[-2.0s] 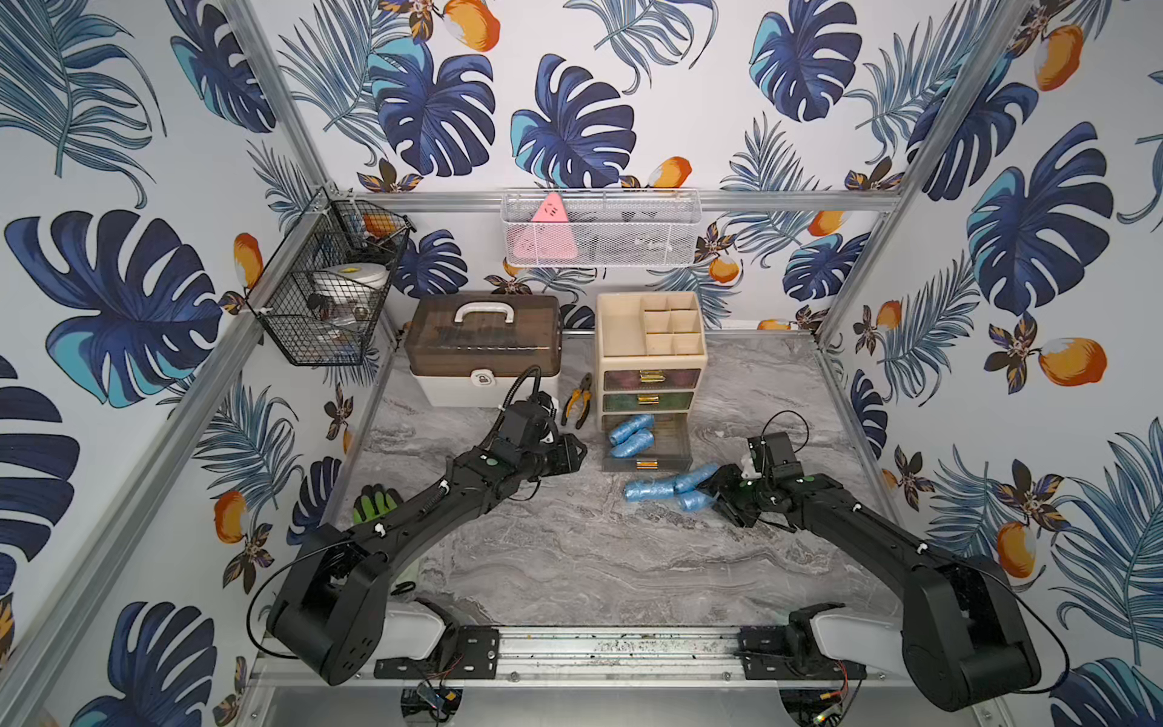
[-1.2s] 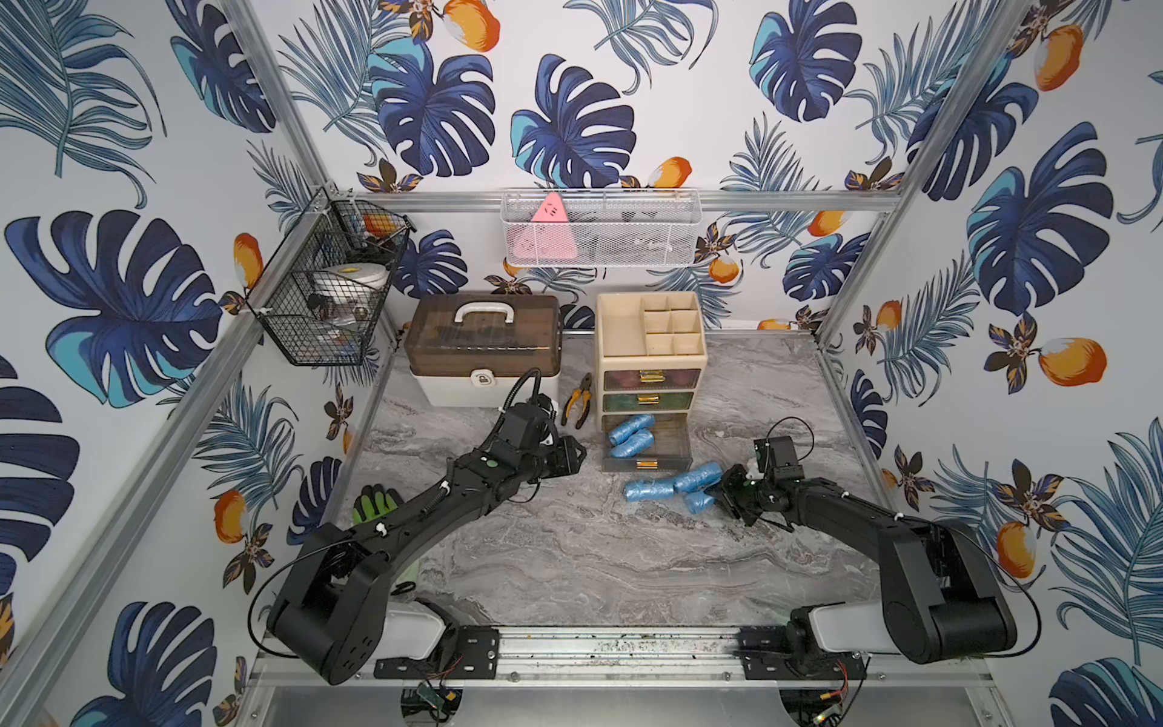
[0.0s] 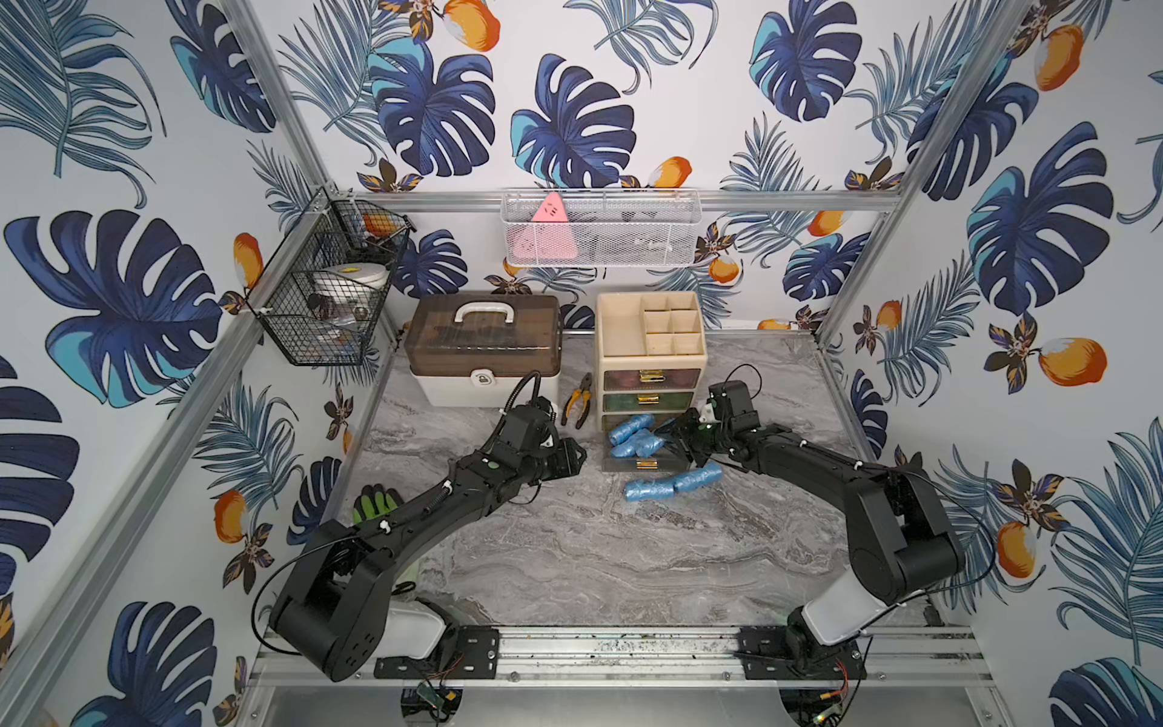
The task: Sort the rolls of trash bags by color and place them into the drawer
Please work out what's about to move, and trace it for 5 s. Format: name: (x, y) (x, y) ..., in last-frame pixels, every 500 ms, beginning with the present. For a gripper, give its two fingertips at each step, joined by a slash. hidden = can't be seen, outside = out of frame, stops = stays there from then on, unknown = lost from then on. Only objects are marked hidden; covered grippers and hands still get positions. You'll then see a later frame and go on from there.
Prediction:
blue trash bag roll: (696, 478) (696, 478) (696, 478) (694, 480) (698, 471) (703, 460) (654, 434) (651, 434) (659, 433) stops
robot's left gripper: (567, 458)/(586, 455) (567, 458)/(586, 454) (567, 455)/(586, 452) (567, 455)/(586, 451) (568, 454)/(586, 451) (567, 454)/(586, 451) (567, 455)/(586, 451) (567, 456)/(586, 453) (614, 484)/(635, 493) (620, 489)/(643, 503) (634, 485)/(658, 507)
robot's right gripper: (656, 432)/(662, 443) (658, 428)/(668, 447) (699, 451)/(710, 471) (696, 471)/(709, 495) (699, 476)/(702, 481) (704, 452)/(707, 458) (655, 425)/(659, 434) (650, 416)/(657, 437) (676, 413)/(683, 433) (713, 433)/(717, 455) (718, 440)/(721, 462)

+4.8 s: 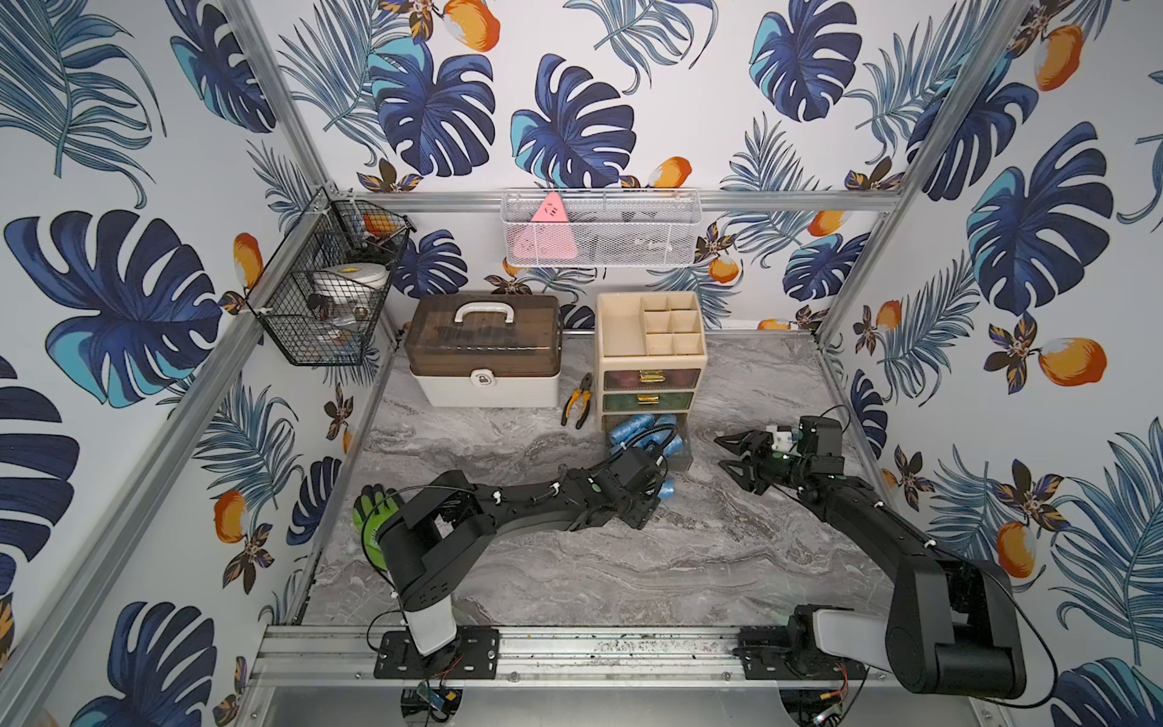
blue trash bag roll: (649, 489) hidden hidden (696, 487) (712, 478) (712, 461) (687, 451) (655, 443) (643, 437) stops
robot's left gripper: (625, 485)/(651, 506) (640, 487)/(662, 507) (657, 520)/(663, 526) (688, 512)/(693, 517) (707, 498)/(712, 502) (679, 461)/(716, 487) (581, 427)/(623, 436) (566, 435)/(607, 441) stops
robot's right gripper: (716, 440)/(720, 461) (720, 441)/(723, 462) (722, 444)/(725, 465) (726, 449)/(732, 475) (718, 453)/(724, 475) (710, 450)/(712, 457) (674, 432)/(677, 439) (650, 429)/(653, 435) (642, 416)/(651, 435) (653, 420)/(660, 433) (649, 437)/(649, 437)

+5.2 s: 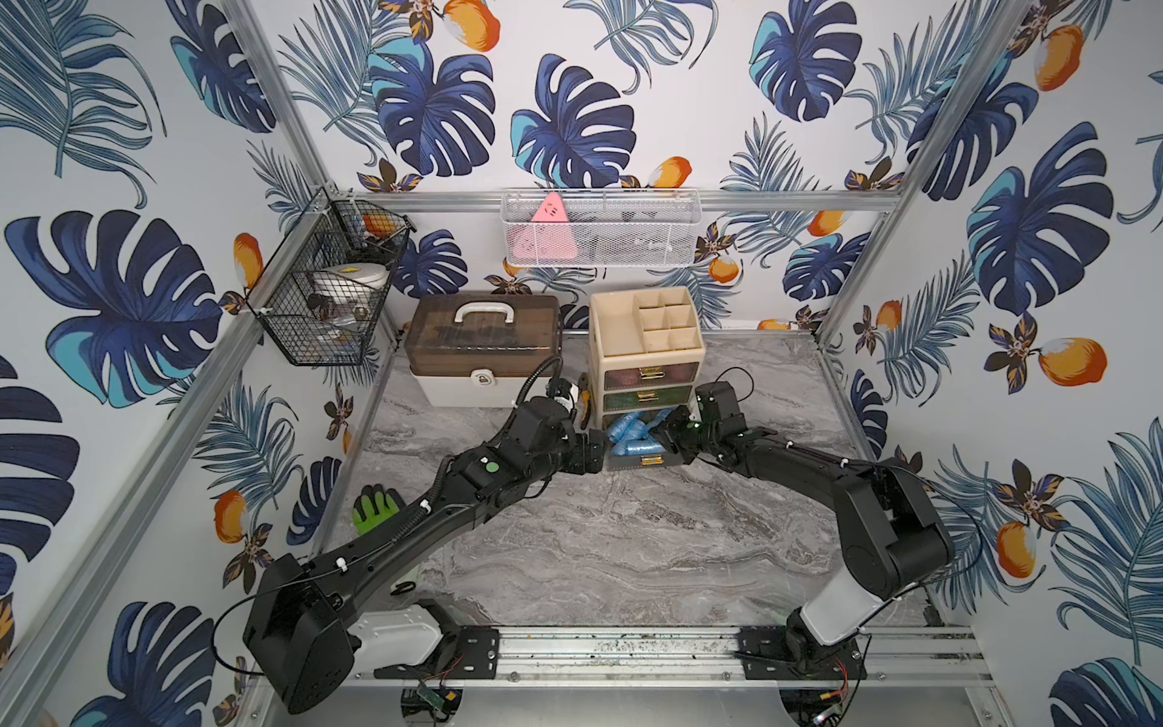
blue trash bag roll: (647, 449) (651, 447) (651, 447) (651, 447) (651, 447) (650, 444) (645, 429) (642, 427) stops
blue trash bag roll: (627, 442) (627, 442) (627, 442) (627, 442) (627, 442) (626, 439) (623, 425) stops
translucent gray drawer: (647, 442) (649, 442) (649, 442) (649, 442) (649, 442) (648, 439) (645, 425) (644, 423) stops
robot's left gripper: (568, 436)/(608, 441) (566, 379)/(603, 379) (589, 327)/(620, 329) (635, 323)/(660, 331) (639, 337)/(659, 342) (637, 336)/(657, 341) (634, 336)/(654, 341) (632, 335)/(651, 340) stops
robot's right gripper: (649, 430)/(650, 432) (666, 399)/(677, 411) (680, 459)/(691, 466) (676, 470)/(686, 476) (670, 482)/(675, 487) (659, 463)/(664, 468) (653, 445)/(658, 450) (658, 431)/(662, 436) (657, 419)/(657, 419) (648, 415)/(648, 415) (652, 408)/(653, 409)

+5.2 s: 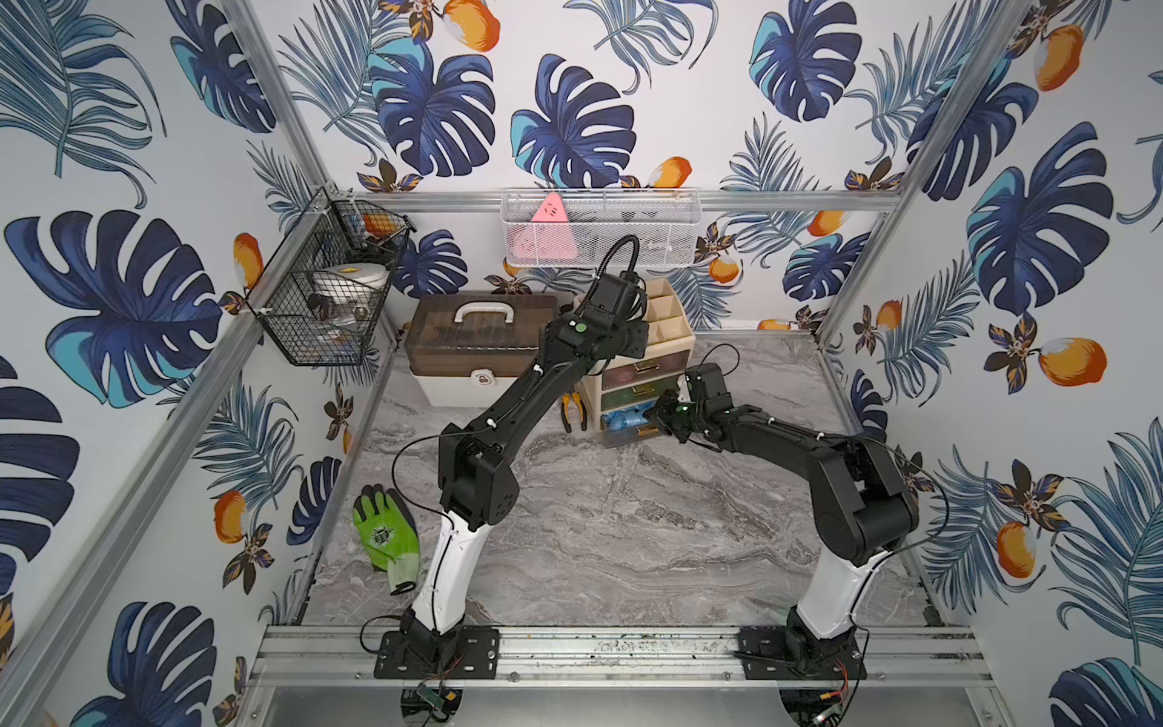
robot's left gripper: (625, 334)/(644, 337) (623, 332)/(641, 335) (623, 333)/(641, 336) (623, 333)/(641, 336) (625, 334)/(641, 336) (625, 333)/(641, 336) (610, 323)/(646, 329) (540, 352)/(591, 365) (498, 414)/(545, 427) (462, 447)/(506, 449) (455, 436)/(498, 436)
robot's right gripper: (644, 413)/(645, 414) (639, 407)/(640, 408) (653, 428)/(655, 430) (648, 437)/(650, 438) (643, 423)/(644, 425) (635, 413)/(636, 415) (661, 402)/(669, 416) (728, 377)/(766, 396) (748, 432)/(796, 445) (735, 443)/(781, 450) (733, 429)/(777, 435)

